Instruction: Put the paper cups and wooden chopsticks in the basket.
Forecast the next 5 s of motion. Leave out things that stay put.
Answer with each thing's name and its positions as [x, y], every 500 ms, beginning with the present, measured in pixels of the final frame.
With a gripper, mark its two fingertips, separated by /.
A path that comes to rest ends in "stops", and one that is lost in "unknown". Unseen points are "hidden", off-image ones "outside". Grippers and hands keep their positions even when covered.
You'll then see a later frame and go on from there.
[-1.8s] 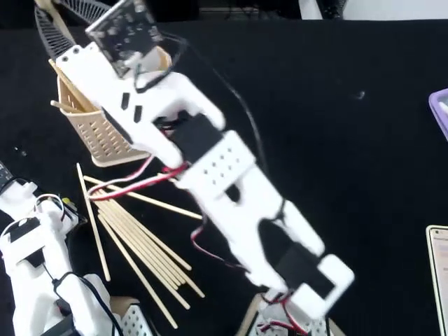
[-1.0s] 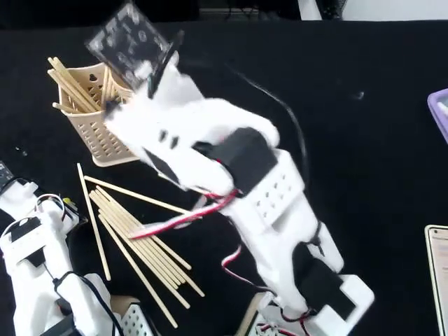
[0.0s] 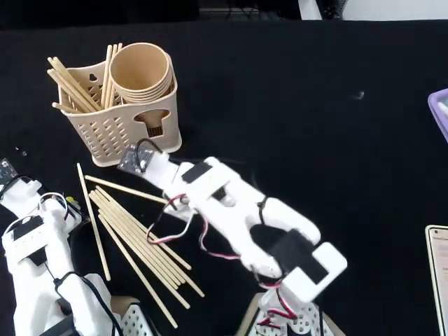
wooden chopstick: [144, 195] [153, 189] [153, 181] [120, 160] [90, 73] [74, 39] [81, 74] [88, 95] stops
wooden chopstick: [216, 198] [216, 206] [220, 209] [215, 203] [130, 105] [86, 61] [89, 82] [92, 94] stops
left gripper: [64, 202]/[71, 200] [64, 202]/[71, 200] [64, 202]/[71, 200] [64, 202]/[71, 200] [64, 202]/[71, 200] [64, 202]/[71, 200] [64, 202]/[71, 200] [64, 199]/[76, 196] [76, 200]/[101, 195] [90, 211]/[128, 201] [84, 216]/[126, 202]
right gripper: [175, 209]/[190, 183] [185, 201]/[189, 194] [188, 199]/[192, 193] [172, 188]/[178, 181] [105, 94]/[117, 84] [65, 45]/[79, 35] [77, 47]/[102, 30] [174, 104]/[205, 90] [259, 162]/[288, 157] [259, 167]/[287, 163] [258, 168]/[286, 164]

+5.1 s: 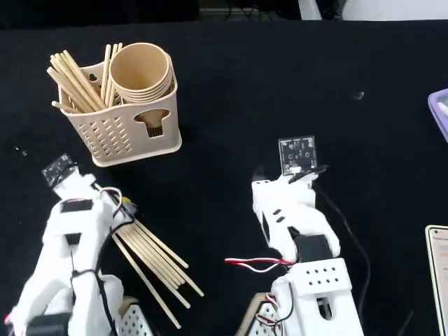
wooden chopstick: [87, 222] [87, 222] [73, 223] [60, 226] [49, 230] [39, 234] [35, 238] [36, 236] [30, 229] [3, 216] hidden
wooden chopstick: [141, 226] [139, 225] [118, 227] [99, 228] [80, 227] [61, 226] [60, 232] [65, 231] [68, 226] stops
wooden chopstick: [158, 249] [157, 251] [147, 255] [140, 257] [139, 255] stops
wooden chopstick: [139, 237] [140, 234] [120, 235] [101, 235] [84, 233] [68, 231] [64, 238] [71, 237] [80, 232] [78, 231] [73, 235]
wooden chopstick: [134, 242] [139, 238] [121, 239] [104, 240] [91, 241] [77, 242] [74, 244] [60, 240] [35, 231] [6, 221] hidden
wooden chopstick: [144, 259] [148, 258] [130, 255] [115, 254] [103, 252] [91, 251] [88, 255] [93, 253] [101, 247] stops
wooden chopstick: [140, 272] [148, 265] [133, 268] [123, 270] [120, 268] [116, 266] [115, 270] [116, 270] [119, 266] [122, 263] [122, 261]
left gripper: [84, 216]/[129, 201] [83, 218]/[125, 204] [69, 225]/[100, 215] [57, 230]/[78, 221] [44, 233]/[61, 220] [32, 236]/[44, 219] [27, 238]/[36, 223] [19, 234]/[26, 224] [11, 228]/[15, 221] outside outside

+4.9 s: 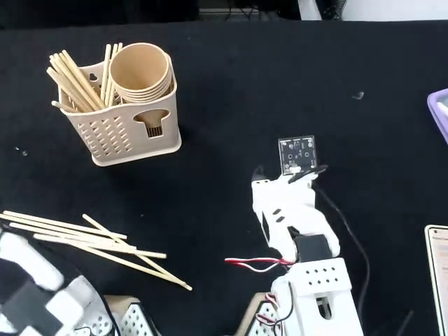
wooden chopstick: hidden hidden hidden [75, 70] [85, 97] stops
wooden chopstick: [65, 225] [65, 225] [65, 225] [65, 225] [65, 225] [65, 225] [65, 225] [65, 225] [65, 225] [58, 235] [33, 229]
wooden chopstick: [72, 235] [74, 235] [74, 235] [74, 235] [74, 235] [74, 235] [74, 235] [74, 235] [74, 235] [67, 241] [36, 236]
wooden chopstick: hidden hidden hidden [90, 68] [102, 89] [97, 89] stops
wooden chopstick: [102, 246] [101, 247] [101, 247] [101, 247] [101, 247] [101, 247] [101, 247] [101, 247] [101, 247] [96, 252] [95, 253]
left gripper: outside outside outside [41, 12]/[57, 6] [18, 78]/[40, 69] [24, 189]/[42, 174] [40, 239]/[56, 219] [41, 240]/[57, 219] [43, 241]/[57, 220] [38, 242]/[45, 230] outside

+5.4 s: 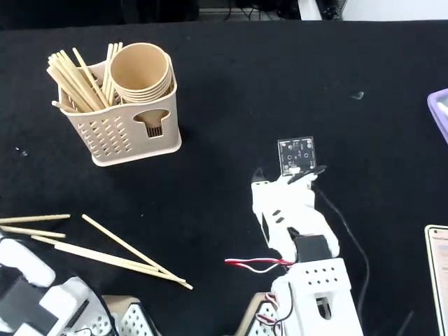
wooden chopstick: [10, 220] [14, 176] [13, 169] [13, 171] [13, 171] [13, 171] [13, 171] [13, 171] [8, 176] [2, 190] [40, 214]
wooden chopstick: [6, 228] [1, 178] [6, 113] [35, 55] [69, 52] [80, 81] [83, 110] stops
left gripper: outside outside [0, 99]/[0, 95] [15, 31]/[22, 27] [39, 20]/[55, 14] [30, 73]/[43, 66] [0, 144]/[1, 136] [6, 178]/[18, 164] [7, 179]/[11, 174] outside [45, 210]/[50, 206]

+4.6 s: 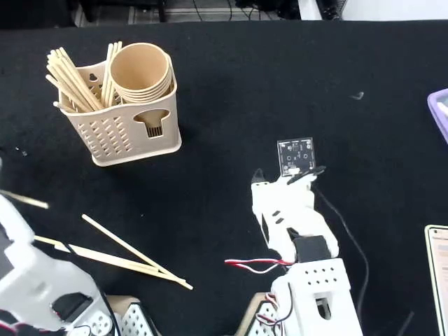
wooden chopstick: [1, 192] [46, 217] [73, 230] [83, 233] [83, 233] [83, 233] [84, 232] [94, 221] [103, 213] [106, 206] [106, 206]
wooden chopstick: [137, 252] [137, 252] [137, 252] [137, 252] [137, 252] [137, 252] [138, 251] [149, 250] [178, 248] [200, 239] [200, 238]
wooden chopstick: [95, 253] [95, 253] [95, 253] [95, 253] [95, 253] [95, 253] [97, 251] [113, 235] [133, 230] [145, 228] [144, 229]
wooden chopstick: [120, 264] [120, 264] [120, 264] [120, 264] [120, 264] [120, 264] [122, 263] [144, 251] [175, 238] [195, 232] [195, 232]
left gripper: outside [45, 210]/[50, 206] [41, 212]/[57, 203] [18, 236]/[29, 225] outside outside outside outside outside outside outside
right gripper: [258, 169]/[286, 165] [258, 169]/[286, 165] [255, 171]/[283, 166] [203, 210]/[225, 195] [125, 255]/[139, 230] [96, 267]/[107, 238] [102, 265]/[112, 237] [129, 248]/[134, 237] [154, 237]/[159, 229] [164, 233]/[170, 220] [145, 234]/[152, 211]

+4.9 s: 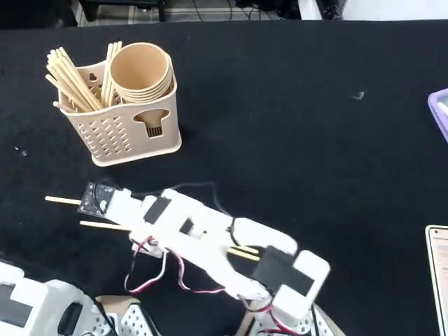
wooden chopstick: [106, 206] [105, 210] [107, 217] [108, 219] [111, 227] [112, 229] [113, 224] [108, 215] [102, 213] stops
wooden chopstick: [200, 239] [198, 237] [210, 245] [195, 241] [189, 240] [190, 240] [188, 237] [186, 237] stops
wooden chopstick: [144, 230] [144, 224] [149, 235] [138, 222] [133, 223] [134, 221] [130, 199] [129, 191] [129, 190] [130, 199] [133, 213]
wooden chopstick: [195, 232] [193, 233] [204, 238] [190, 233] [187, 233] [187, 234] [186, 232] [178, 228] [171, 223] stops
right gripper: [144, 235]/[153, 210] [147, 228]/[151, 216] [150, 237]/[153, 228] [142, 232]/[148, 212] [142, 236]/[149, 215] [137, 242]/[145, 219] [144, 235]/[149, 219] [142, 223]/[145, 215] [137, 221]/[142, 206] [137, 220]/[144, 200] [139, 217]/[147, 196]

